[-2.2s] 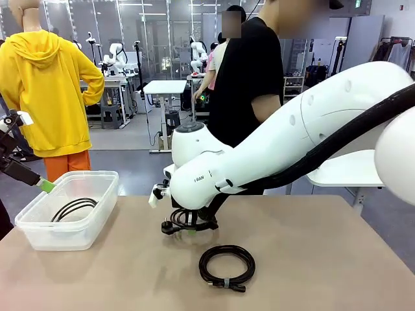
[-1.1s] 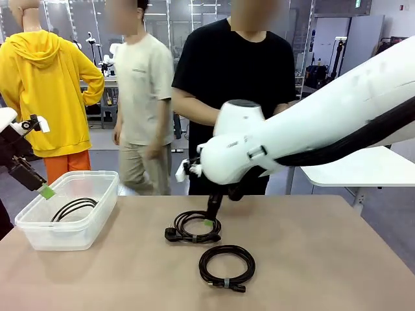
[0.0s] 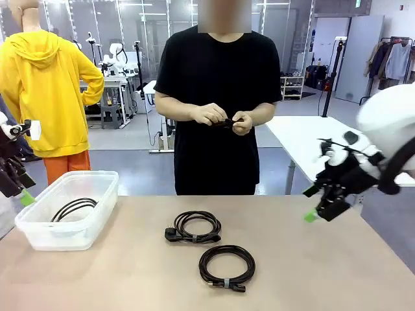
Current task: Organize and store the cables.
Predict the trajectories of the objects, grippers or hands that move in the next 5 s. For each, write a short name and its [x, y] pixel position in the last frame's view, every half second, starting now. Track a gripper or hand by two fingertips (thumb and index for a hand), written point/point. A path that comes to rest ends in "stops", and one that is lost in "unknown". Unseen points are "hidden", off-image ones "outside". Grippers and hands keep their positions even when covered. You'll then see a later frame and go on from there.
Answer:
small coiled black cable with gray strap: [227, 124] [231, 123] [231, 125] [230, 127] [231, 132] [229, 135] [229, 135] [227, 134] [227, 134] [227, 132] [226, 128]
hand on the left: [219, 121]/[227, 118] [227, 119]/[235, 117] [227, 120]/[236, 119] [226, 121]/[236, 120] [225, 125]/[234, 128] [224, 127]/[233, 131] [225, 128]/[232, 133] [223, 127]/[229, 132] [222, 126]/[229, 130] [222, 125]/[230, 128] [221, 121]/[228, 125]
hand on the right: [233, 119]/[234, 125] [242, 118]/[241, 125] [242, 120]/[240, 126] [240, 122]/[238, 127] [238, 125]/[236, 130] [235, 134]/[233, 138] [232, 132]/[231, 135] [230, 130]/[228, 135] [230, 129]/[227, 132] [230, 127]/[228, 131] [229, 124]/[226, 129]
robot's left gripper: [29, 204]/[32, 187] [29, 204]/[32, 187] [39, 203]/[43, 185] [95, 201]/[98, 184] [143, 209]/[146, 192] [177, 213]/[181, 195] [193, 231]/[194, 214] [196, 241]/[197, 223] [194, 245]/[194, 227] [195, 246]/[195, 241] [195, 241]/[195, 240]
robot's right gripper: [305, 197]/[304, 219] [363, 195]/[361, 215] [382, 200]/[380, 219] stops

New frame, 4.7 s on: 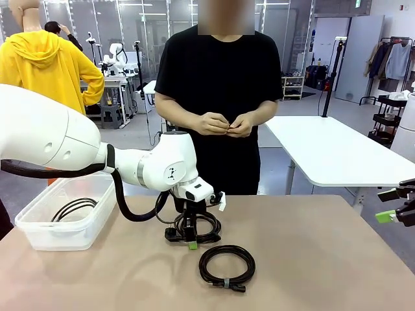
coiled black power cord with plug: [193, 227] [193, 227] [189, 204] [180, 182] [134, 170] [90, 174] [83, 193] [78, 206] [78, 209] stops
small coiled black cable with gray strap: [227, 131] [225, 126] [223, 125] [219, 123] [210, 126] [222, 143] [264, 173] [299, 206] [320, 238] stops
hand on the left: [222, 124]/[230, 127] [220, 120]/[227, 123] [223, 122]/[225, 127] [222, 123]/[222, 129] [212, 123]/[213, 129] [209, 136]/[212, 141] [219, 160]/[224, 162] [217, 176]/[220, 177] [199, 181]/[197, 184] [198, 187]/[194, 192] [196, 194]/[192, 200]
hand on the right: [231, 126]/[228, 131] [228, 122]/[226, 127] [227, 117]/[226, 123] [224, 113]/[224, 120] [215, 116]/[215, 123] [226, 133]/[226, 139] [266, 166]/[271, 170] [297, 198]/[305, 201] [307, 221]/[317, 223] [289, 201]/[296, 203] [271, 180]/[275, 184]
robot's left gripper: [195, 244]/[195, 239] [195, 242]/[196, 238] [192, 218]/[193, 215] [183, 193]/[184, 190] [125, 176]/[127, 173] [78, 181]/[80, 178] [78, 196]/[79, 193] [71, 209]/[77, 196] [72, 205]/[78, 191] stops

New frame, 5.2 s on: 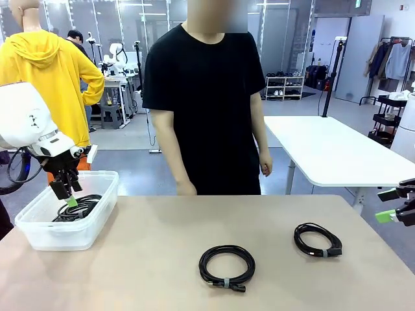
hand on the left: [195, 196]/[191, 203] [186, 194]/[182, 201] [198, 191]/[194, 197] [201, 187]/[197, 192] [181, 189]/[178, 194] [167, 190]/[163, 196] outside outside outside outside outside
hand on the right: [264, 172]/[267, 176] [271, 183]/[275, 188] [267, 191]/[275, 195] [277, 192]/[283, 197] [258, 192]/[263, 197] [240, 192]/[245, 197] [234, 191]/[238, 197] [228, 191]/[232, 197] [233, 192]/[238, 198] [238, 192]/[243, 198] [241, 192]/[245, 198]
robot's left gripper: [73, 206]/[79, 191] [73, 198]/[78, 183] [75, 198]/[77, 182] [77, 219]/[78, 197] [76, 218]/[78, 197] [84, 219]/[88, 197] [146, 252]/[149, 225] [203, 268]/[202, 242] [210, 276]/[209, 250] [220, 286]/[217, 260] [227, 289]/[224, 265]
robot's right gripper: [379, 199]/[377, 218] [379, 199]/[377, 218] [379, 199]/[377, 218] [379, 199]/[377, 217] [379, 199]/[377, 217] [381, 201]/[381, 220] outside outside stops

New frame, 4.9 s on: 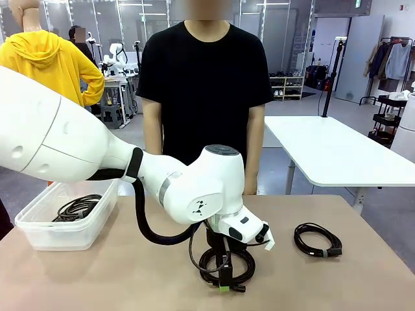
coiled black cable with gray strap: [227, 268] [227, 268] [226, 267] [216, 226] [206, 195] [194, 191] [126, 175] [54, 170] [58, 186] [64, 209] [64, 208]
robot's left gripper: [226, 289]/[223, 264] [229, 290]/[227, 276] [228, 289]/[227, 281] [224, 270]/[223, 267] [196, 197]/[197, 194] [200, 210]/[200, 206] [95, 181]/[99, 179] [27, 187]/[30, 184] [44, 204]/[45, 201] [50, 220]/[58, 207] [51, 219]/[60, 203]

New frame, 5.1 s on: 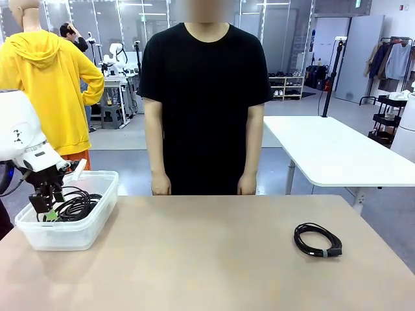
robot's left gripper: [50, 219]/[61, 201] [51, 218]/[60, 199] [52, 220]/[61, 201] [53, 218]/[61, 199] [49, 184]/[47, 168] [27, 204]/[19, 189] stops
robot's right gripper: outside outside outside outside outside outside outside outside [385, 185]/[402, 207] [341, 214]/[351, 237] [324, 238]/[332, 263]

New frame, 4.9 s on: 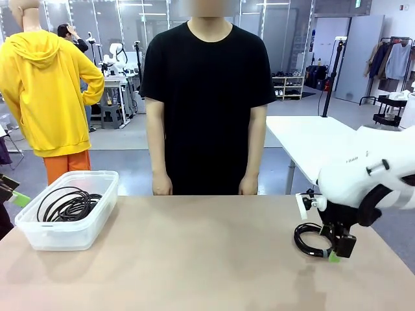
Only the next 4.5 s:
small coiled black cable with gray strap: [318, 240] [318, 240] [318, 240] [319, 241] [321, 232] [316, 211] [278, 202] [231, 210] [210, 223] [204, 237]
robot's right gripper: [326, 236]/[334, 260] [323, 243]/[329, 267] [325, 255]/[328, 266] [325, 258]/[325, 260] [325, 252]/[327, 256] [325, 219]/[327, 223] [283, 215]/[283, 219] [225, 220]/[225, 224] [207, 236]/[207, 240] [203, 250]/[202, 256]

